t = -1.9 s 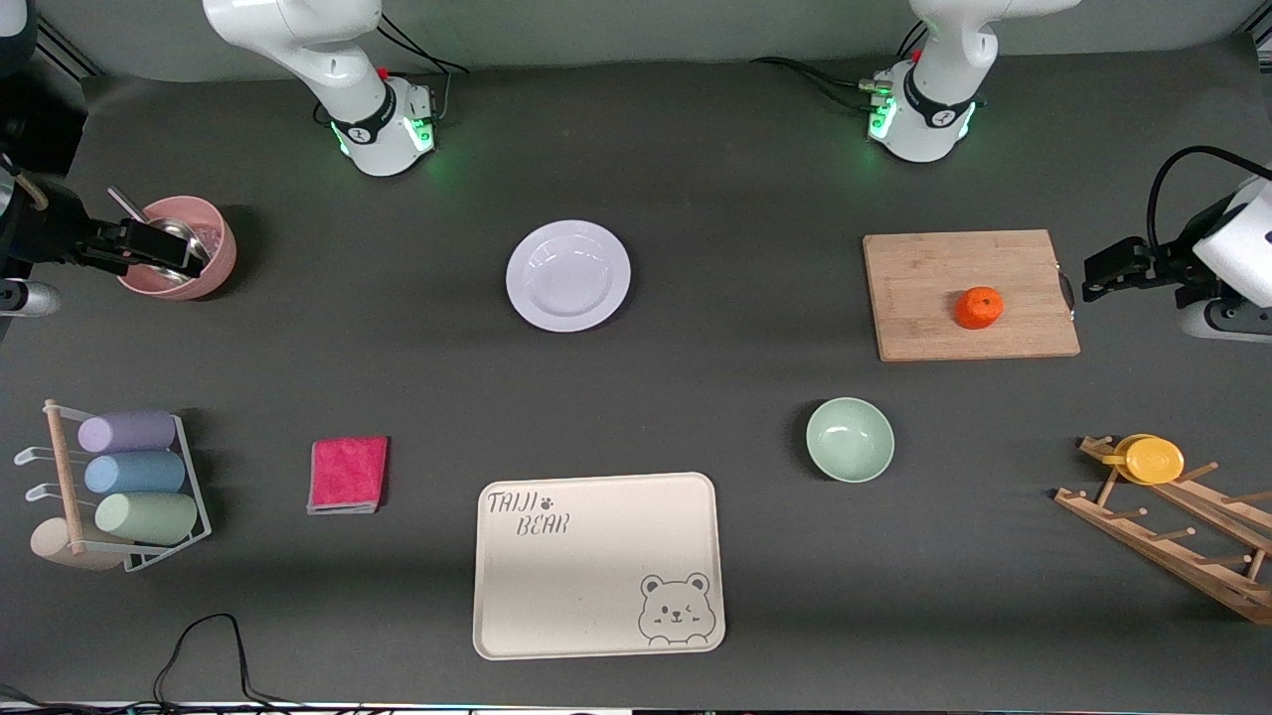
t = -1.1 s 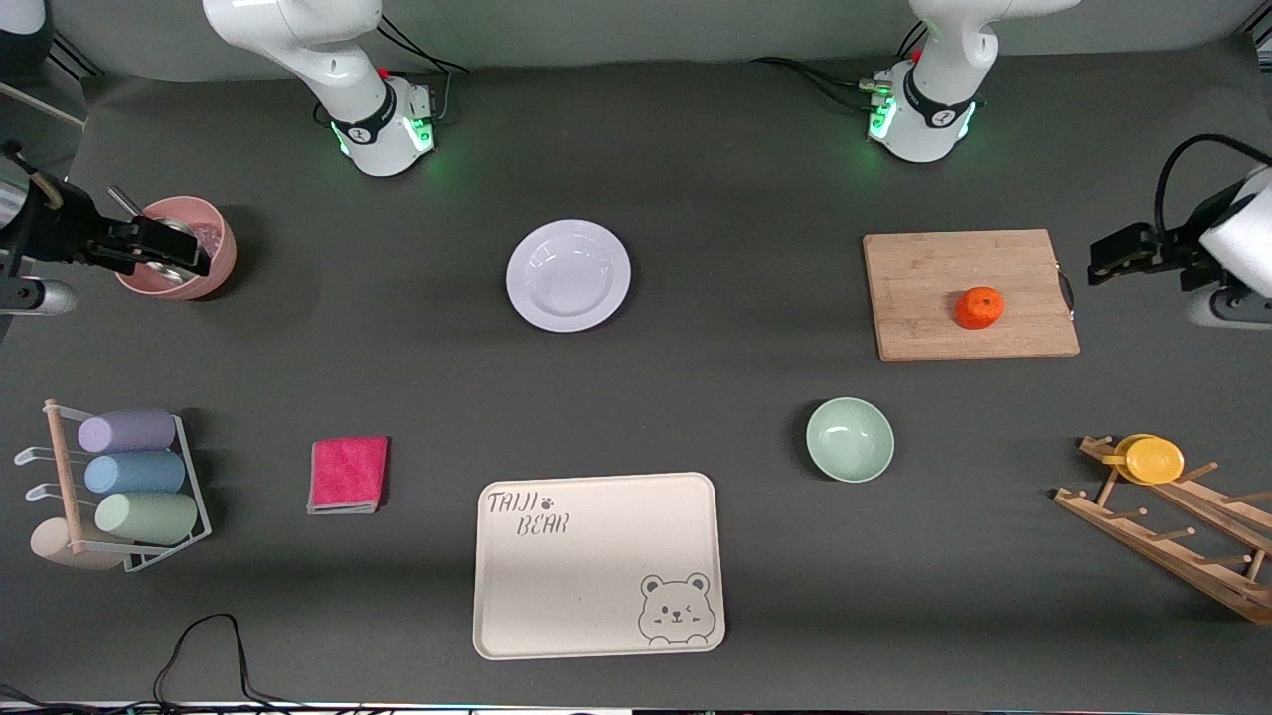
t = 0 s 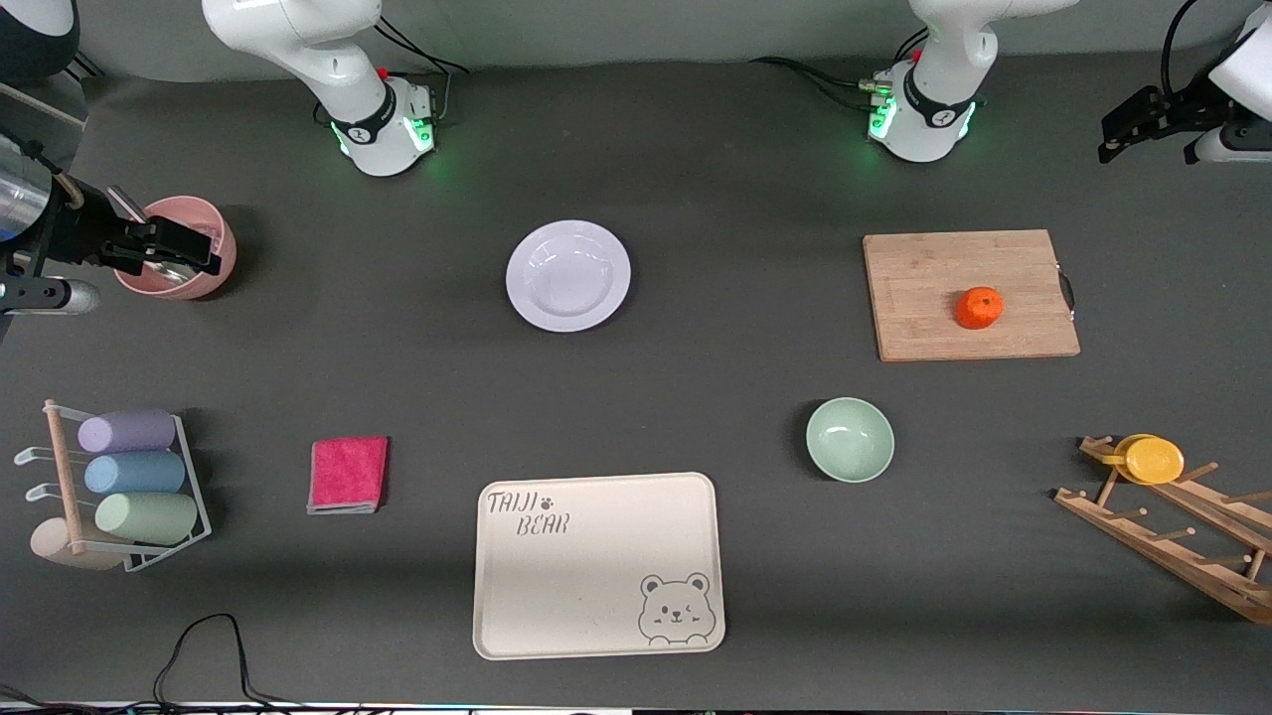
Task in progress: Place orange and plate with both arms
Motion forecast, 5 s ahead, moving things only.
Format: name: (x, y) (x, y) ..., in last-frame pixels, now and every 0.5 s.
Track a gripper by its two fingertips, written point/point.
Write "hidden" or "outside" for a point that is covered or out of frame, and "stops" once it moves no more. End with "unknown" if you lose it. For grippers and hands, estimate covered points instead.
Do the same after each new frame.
orange: (978, 308) (978, 308) (978, 308) (978, 308) (978, 308) (994, 313) (962, 311) (871, 301) (682, 286) (584, 263) (573, 268)
robot's left gripper: (1104, 156)/(1184, 157) (1059, 215)/(1130, 217) (1000, 273)/(1059, 275) (971, 302)/(1025, 305) (957, 303)/(1007, 306) (965, 311)/(1001, 313) (986, 306)/(1031, 307) (844, 296)/(889, 290) (659, 280)/(701, 275) (560, 261)/(597, 257) (548, 266)/(581, 263)
robot's right gripper: (145, 268)/(216, 268) (137, 268)/(208, 269) (145, 273)/(215, 274) (137, 274)/(205, 275) (123, 276)/(194, 274) (129, 283)/(199, 282) (146, 286)/(210, 283) (178, 314)/(235, 311) (257, 358)/(299, 361) (315, 377)/(346, 386) (350, 395)/(374, 406)

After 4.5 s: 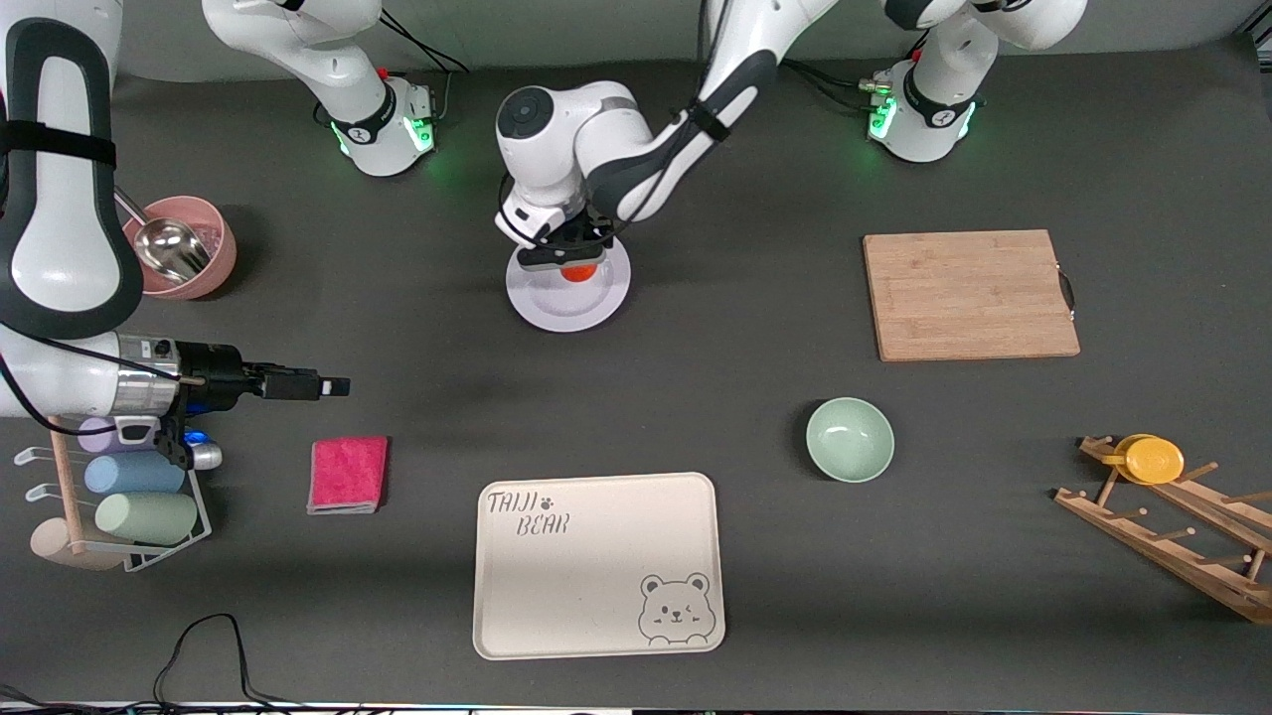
robot's left gripper: (558, 260)/(594, 256) (548, 267)/(581, 265) (544, 273)/(584, 271) (537, 267)/(587, 261) (611, 275)/(676, 260) (866, 353)/(938, 334) (1045, 372)/(1122, 359) (1084, 325)/(1165, 317) (1089, 302)/(1173, 296) (1086, 297)/(1171, 295) (1074, 297)/(1159, 297)
robot's right gripper: (318, 378)/(348, 387) (352, 396)/(375, 407) (366, 409)/(377, 421) (382, 403)/(386, 417) (409, 390)/(406, 402) (429, 343)/(425, 343) (452, 305)/(447, 293) (477, 289)/(473, 271) (497, 286)/(495, 268) (512, 288)/(511, 270) (524, 290)/(524, 271)

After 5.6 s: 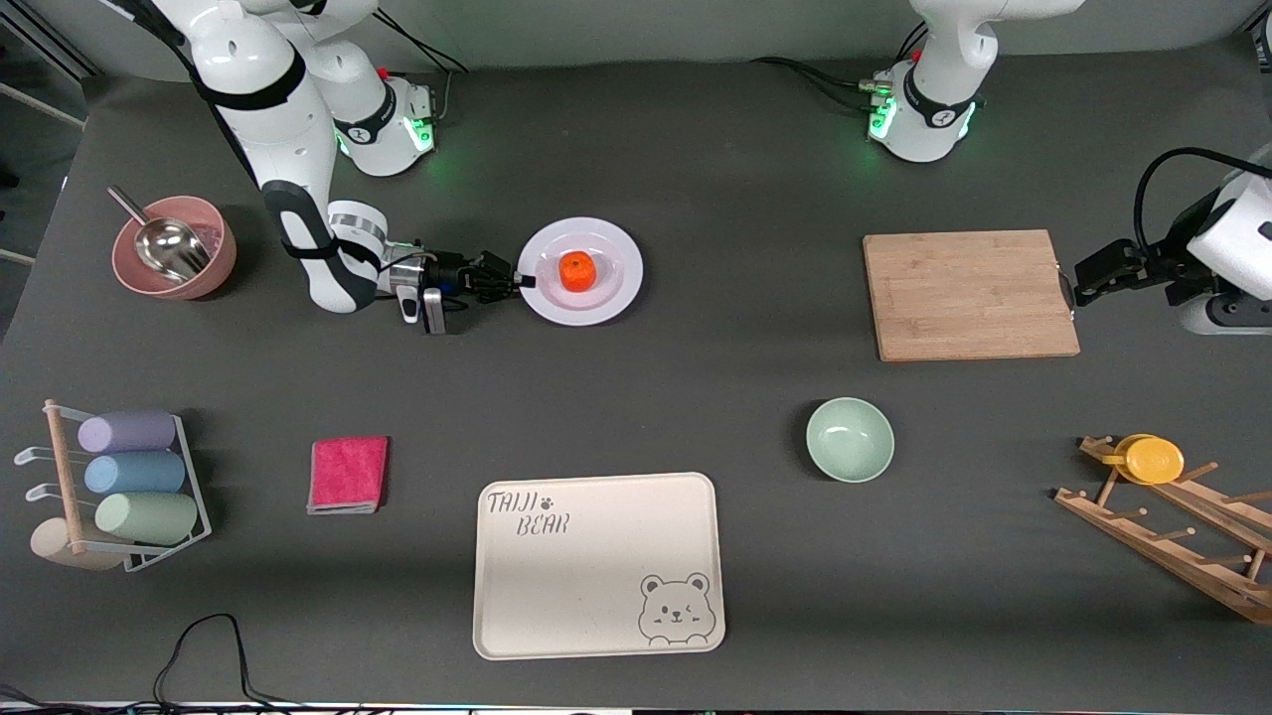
orange: (576, 272) (579, 269) (580, 277) (579, 309) (571, 367) (570, 436) (582, 490) (594, 543) (600, 571) stops
pale lavender plate: (580, 272) (582, 270) (582, 279) (582, 311) (575, 369) (574, 438) (586, 491) (598, 543) (604, 571) stops
robot's right gripper: (536, 284)/(536, 282) (536, 285)/(536, 284) (539, 282)/(539, 281) (542, 308)/(542, 307) (523, 378)/(523, 378) (509, 483)/(509, 483) (518, 565)/(518, 566) (552, 570)/(552, 570) (550, 571)/(550, 572) (546, 570)/(546, 572) (511, 580)/(514, 583)

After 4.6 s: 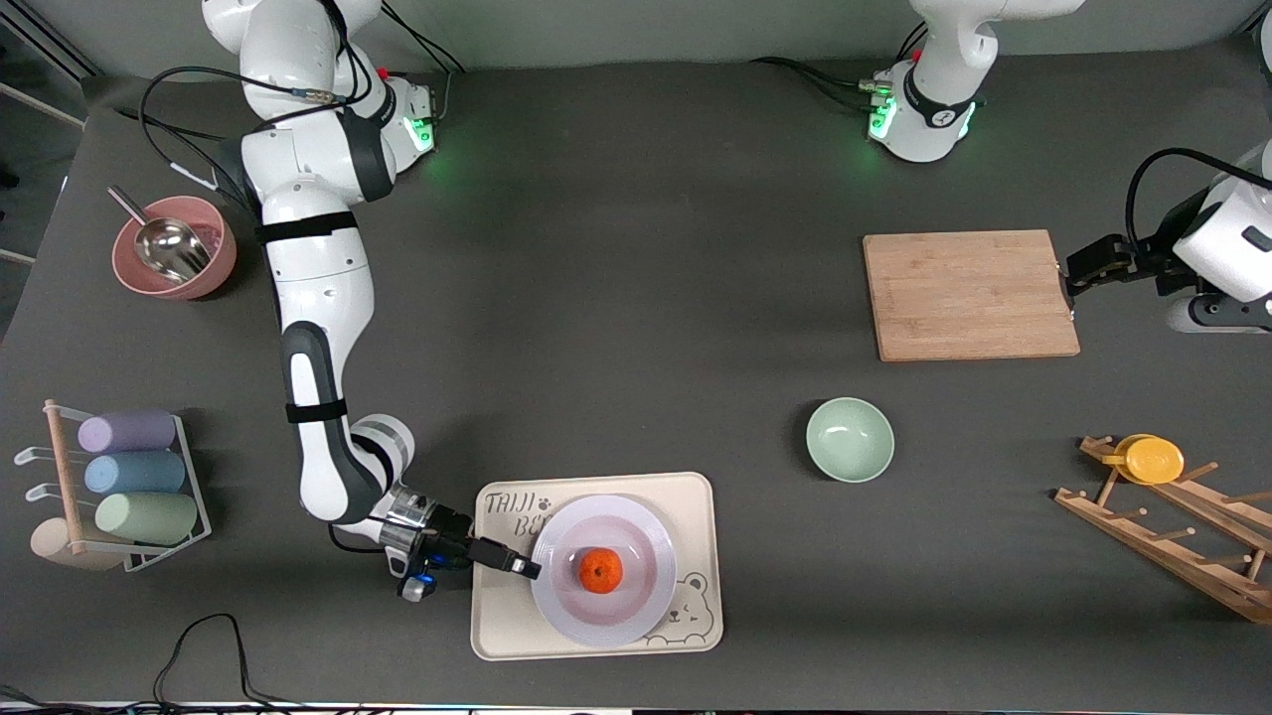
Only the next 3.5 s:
robot's right gripper: (541, 571)/(541, 574) (505, 582)/(508, 586) (439, 565)/(469, 570) (385, 500)/(435, 498) (294, 413)/(354, 410) (230, 344)/(292, 342) (204, 318)/(269, 318) (200, 280)/(271, 288)

